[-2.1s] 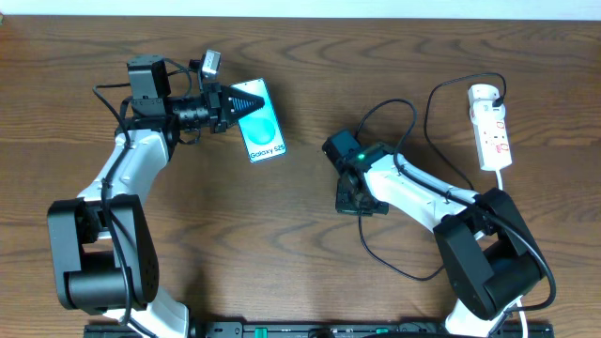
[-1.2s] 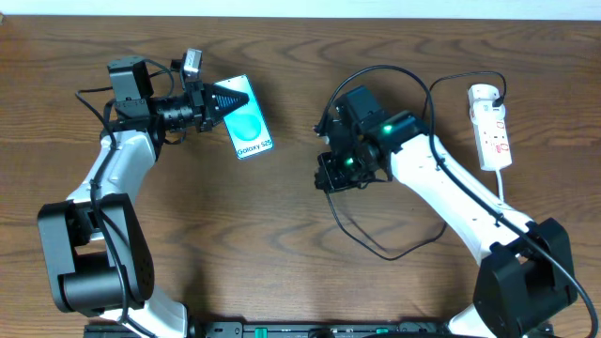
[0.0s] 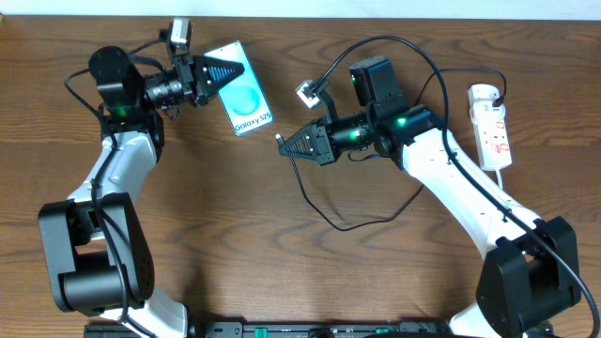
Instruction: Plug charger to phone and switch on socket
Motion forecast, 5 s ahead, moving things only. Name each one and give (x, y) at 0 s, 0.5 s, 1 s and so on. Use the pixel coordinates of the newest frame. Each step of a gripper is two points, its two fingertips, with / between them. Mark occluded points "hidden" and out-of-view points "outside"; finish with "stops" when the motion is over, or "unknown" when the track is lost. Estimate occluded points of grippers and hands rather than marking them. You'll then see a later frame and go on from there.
Galaxy smartphone: (239, 88) (238, 84) (237, 83) (235, 78) (234, 73) (235, 73) (235, 74) (235, 75) (234, 75) (232, 74) (230, 70)
black charging cable: (418, 192) (411, 192) (409, 192) (405, 189) (404, 188) (402, 187) stops
robot's left gripper: (243, 68)/(243, 68) (242, 63)/(242, 63) (241, 62)/(241, 62) (238, 56)/(238, 56) (236, 52)/(236, 51) (236, 52)/(236, 52) (237, 52)/(237, 52) (237, 54)/(237, 53) (237, 54)/(237, 54) (235, 52)/(235, 52) (234, 50)/(233, 50)
robot's right gripper: (282, 150)/(282, 150) (269, 151)/(269, 151) (266, 153)/(266, 153) (263, 143)/(263, 143) (264, 141)/(264, 141) (264, 133)/(264, 133) (263, 132)/(263, 132) (263, 131)/(263, 131) (263, 131)/(263, 131) (262, 127)/(262, 127) (261, 124)/(261, 124)

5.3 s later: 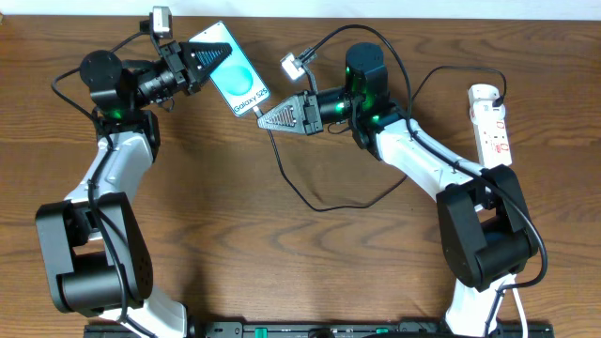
Galaxy smartphone: (229, 69) (229, 69) (229, 71) (230, 74) (232, 79) (233, 83) (232, 86) (226, 88) (228, 128) (222, 152) (216, 177)
black charging cable: (399, 182) (399, 182) (398, 182) (398, 182) (398, 182) (398, 182) (398, 182) (397, 180) (406, 188) (408, 190) (410, 192)
robot's left gripper: (232, 49)/(232, 48) (232, 50)/(232, 50) (233, 53)/(233, 53) (234, 55)/(234, 55) (235, 58)/(235, 58) (241, 66)/(241, 66) (240, 67)/(240, 67) (226, 73)/(226, 72) (225, 116)/(226, 115) (215, 146)/(216, 145) (210, 168)/(211, 167)
robot's right gripper: (261, 122)/(261, 122) (261, 122)/(261, 122) (260, 125)/(260, 125) (258, 126)/(258, 126) (257, 124)/(257, 124) (255, 120)/(256, 115) (262, 117)/(263, 112) (289, 103)/(287, 99) (291, 109)/(287, 104) (291, 112)/(288, 107) (287, 116)/(284, 110)

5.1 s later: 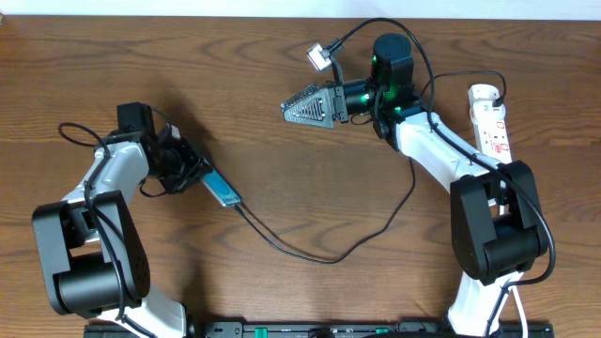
black charging cable: (410, 192) (411, 193) (413, 194) (414, 194) (416, 194) (418, 193) (420, 193) stops
robot's left gripper: (209, 170)/(210, 169) (209, 179)/(210, 178) (208, 179)/(210, 177) (206, 183)/(212, 177) (206, 189)/(214, 180) (206, 193)/(216, 182) (205, 193)/(216, 181) (195, 185)/(209, 169) (180, 150)/(198, 130) (179, 146)/(198, 126) (178, 144)/(198, 123)
robot's right gripper: (287, 116)/(283, 110) (287, 116)/(283, 110) (287, 116)/(283, 110) (287, 116)/(283, 110) (287, 116)/(283, 110) (287, 116)/(283, 110) (287, 116)/(283, 110) (287, 118)/(285, 116) (292, 141)/(313, 151) (361, 132)/(400, 143) (446, 117)/(485, 136)

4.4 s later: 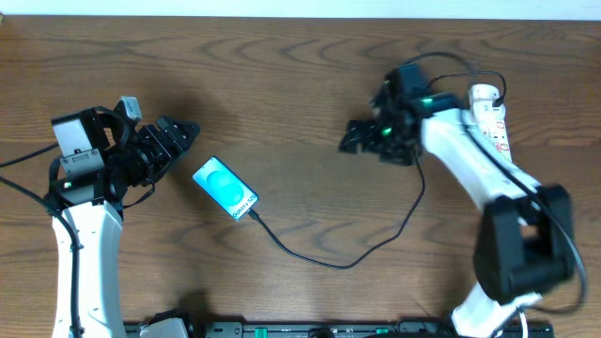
robot's right gripper: (343, 146)/(380, 156) (439, 115)/(477, 134) (458, 99)/(499, 113) (457, 109)/(496, 122) (480, 107)/(517, 121) (472, 114)/(507, 128) (470, 117)/(504, 131) (468, 114)/(503, 127) (467, 110)/(501, 123) stops

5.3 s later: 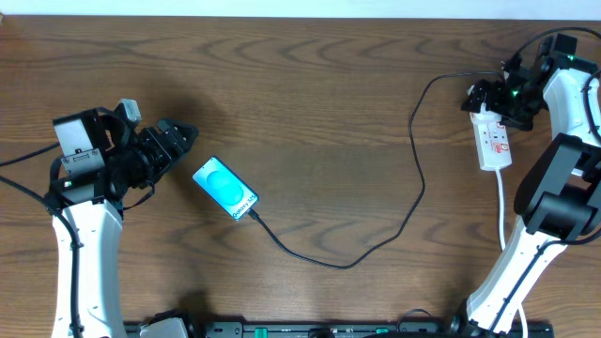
robot's right gripper: (463, 107)/(499, 121) (463, 107)/(498, 122) (462, 108)/(497, 122) (462, 107)/(497, 122) (462, 107)/(497, 122) (461, 106)/(497, 122) (460, 109)/(495, 125) (478, 86)/(520, 102) (476, 85)/(529, 97) (473, 82)/(529, 93) (476, 82)/(532, 93)

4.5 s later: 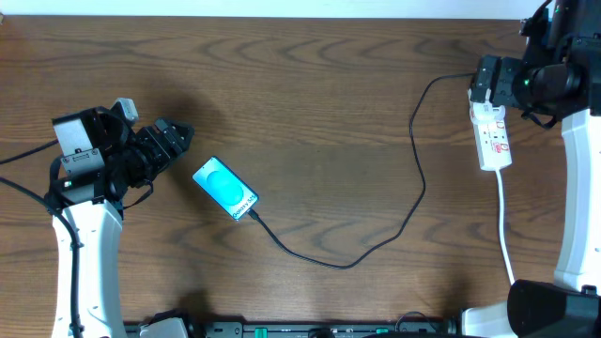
robot's left gripper: (169, 149)/(193, 128) (169, 149)/(193, 128) (169, 150)/(193, 129) (183, 151)/(222, 143) (145, 180)/(181, 170) (145, 190)/(180, 178) (149, 198)/(184, 185) (149, 198)/(184, 186) (149, 198)/(184, 185) (151, 200)/(187, 188) (154, 199)/(192, 187)

